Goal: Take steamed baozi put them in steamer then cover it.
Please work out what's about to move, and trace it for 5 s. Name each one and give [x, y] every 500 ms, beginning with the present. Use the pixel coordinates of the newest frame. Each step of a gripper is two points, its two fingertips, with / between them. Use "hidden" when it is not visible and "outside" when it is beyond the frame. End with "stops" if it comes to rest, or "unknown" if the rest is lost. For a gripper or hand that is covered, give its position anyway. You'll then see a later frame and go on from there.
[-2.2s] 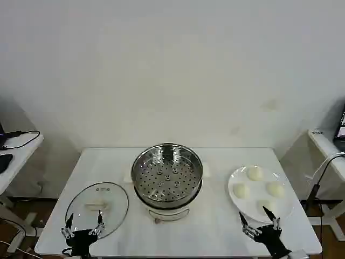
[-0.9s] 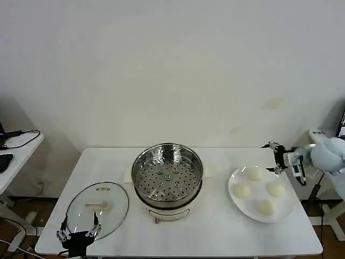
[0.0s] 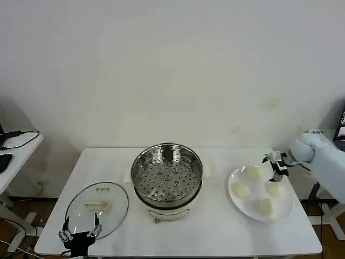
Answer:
white steamed baozi: [256, 173] [256, 173] [256, 173] [253, 162] [250, 151] [240, 139] [200, 131] [171, 144] [165, 156] [167, 159] [167, 158]
robot's left gripper: [73, 213]/[96, 210] [72, 215]/[96, 211] [74, 216]/[97, 212] [74, 216]/[97, 212] [74, 215]/[97, 212] [73, 215]/[96, 211] [67, 210]/[90, 205] [69, 205]/[92, 199] stops
robot's right gripper: [264, 180]/[260, 165] [259, 180]/[254, 166] [258, 180]/[254, 168] [255, 179]/[252, 171] [257, 169]/[254, 160] [241, 139]/[238, 129] [197, 135]/[192, 125] [170, 152]/[163, 144] [168, 162]/[160, 156] [171, 163]/[162, 158] [176, 162]/[161, 154]

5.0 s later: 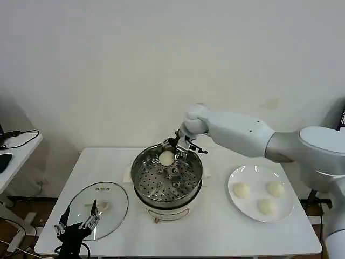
white steamed baozi: [241, 190] [241, 190] [241, 190] [241, 190] [241, 190] [241, 190] [241, 190] [241, 188] [238, 179] [225, 155] [196, 150]
robot's left gripper: [70, 203]/[93, 197] [76, 203]/[98, 197] [79, 196]/[100, 192] [82, 192]/[103, 189] [82, 192]/[103, 189] [81, 193]/[102, 190] [81, 193]/[102, 190] [80, 193]/[102, 190] [80, 192]/[101, 189] [79, 188]/[100, 184] [75, 184]/[96, 180]
robot's right gripper: [176, 162]/[161, 154] [181, 152]/[166, 141] [233, 156]/[221, 142] [257, 186]/[248, 169] [255, 195]/[249, 179] [246, 199]/[241, 183] [243, 198]/[239, 184] [241, 196]/[238, 186] [244, 187]/[241, 177] [232, 157]/[229, 145] [194, 156]/[191, 143]

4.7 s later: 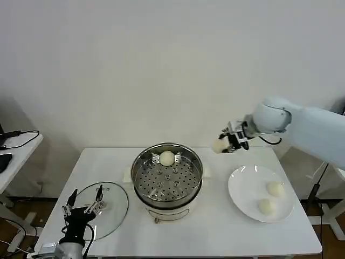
white steamed baozi: [220, 146] [180, 153] [158, 167] [150, 172] stops
robot's left gripper: [78, 186]/[100, 183] [72, 183]/[94, 179] [69, 182]/[90, 178] [69, 182]/[90, 178] [69, 182]/[90, 178] [71, 181]/[93, 177] [82, 184]/[103, 181] [91, 194]/[112, 192] [89, 194]/[110, 192] [75, 188]/[96, 185] [69, 187]/[91, 183]
robot's right gripper: [218, 153]/[215, 141] [179, 162]/[176, 150] [157, 175]/[155, 163] [149, 179]/[148, 168] [149, 182]/[148, 165] [158, 170]/[156, 152] [214, 166]/[209, 147] [257, 188]/[250, 170] [279, 206]/[270, 188] [280, 217]/[271, 199] [272, 216]/[265, 198]

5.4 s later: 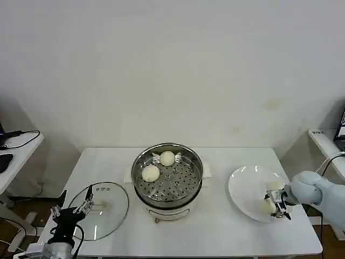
white steamed baozi: [267, 206] [267, 197] [256, 163] [212, 150] [179, 155] [169, 178] [171, 187] stops
robot's left gripper: [68, 187]/[89, 183] [66, 186]/[87, 181] [64, 185]/[86, 180] [63, 187]/[85, 182] [58, 187]/[80, 182] [55, 188]/[77, 182] [54, 188]/[77, 182] [55, 188]/[77, 182] [56, 186]/[79, 180] [57, 182]/[79, 177] [72, 183]/[92, 178]
robot's right gripper: [268, 215]/[263, 202] [268, 209]/[264, 196] [254, 171]/[251, 158] [212, 144]/[207, 131] [174, 163]/[165, 152] [175, 187]/[163, 179] [177, 195]/[165, 188] [182, 192]/[165, 182] [180, 178]/[165, 166] [208, 159]/[196, 143] [263, 166]/[255, 149]

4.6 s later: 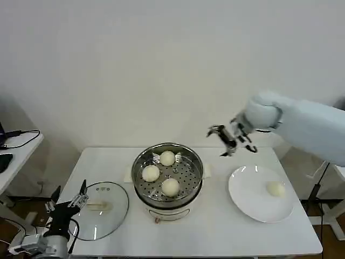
white steamed baozi: [275, 189] [275, 189] [275, 189] [275, 189] [275, 189] [275, 188] [275, 182] [270, 174] [242, 162] [214, 151] [194, 155]
robot's left gripper: [60, 182]/[82, 177] [74, 184]/[94, 179] [76, 186]/[97, 182] [75, 188]/[96, 184] [75, 189]/[96, 184] [74, 189]/[95, 185] [74, 190]/[94, 185] [74, 187]/[95, 183] [74, 185]/[95, 181] [76, 183]/[97, 179] [76, 183]/[97, 178]
robot's right gripper: [219, 157]/[208, 141] [272, 171]/[263, 154] [282, 189]/[276, 171] [283, 195]/[278, 178] [279, 195]/[274, 179] [275, 195]/[272, 183] [275, 192]/[273, 183] [274, 179]/[271, 168] [248, 158]/[245, 146] [213, 154]/[211, 142] [188, 162]/[187, 150]

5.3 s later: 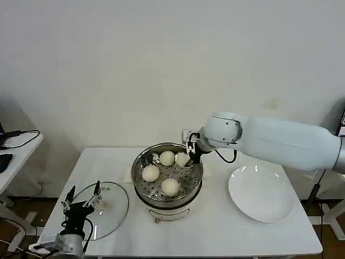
white steamed baozi: [183, 160] [183, 164] [182, 167] stops
robot's left gripper: [76, 183]/[97, 178] [76, 182]/[97, 178] [76, 183]/[97, 178] [76, 182]/[96, 178] [77, 184]/[97, 179] [81, 187]/[102, 183] [78, 189]/[100, 188] [83, 193]/[101, 202] [92, 196]/[100, 208] [90, 195]/[95, 207] [92, 190]/[97, 202]
robot's right gripper: [183, 167]/[182, 155] [181, 171]/[180, 160] [181, 177]/[181, 159] [180, 165]/[181, 147] [188, 142]/[192, 124] [201, 124]/[215, 108] [252, 137]/[274, 129] [277, 174]/[301, 170] [279, 184]/[303, 182] [279, 188]/[303, 186] [279, 190]/[302, 188]

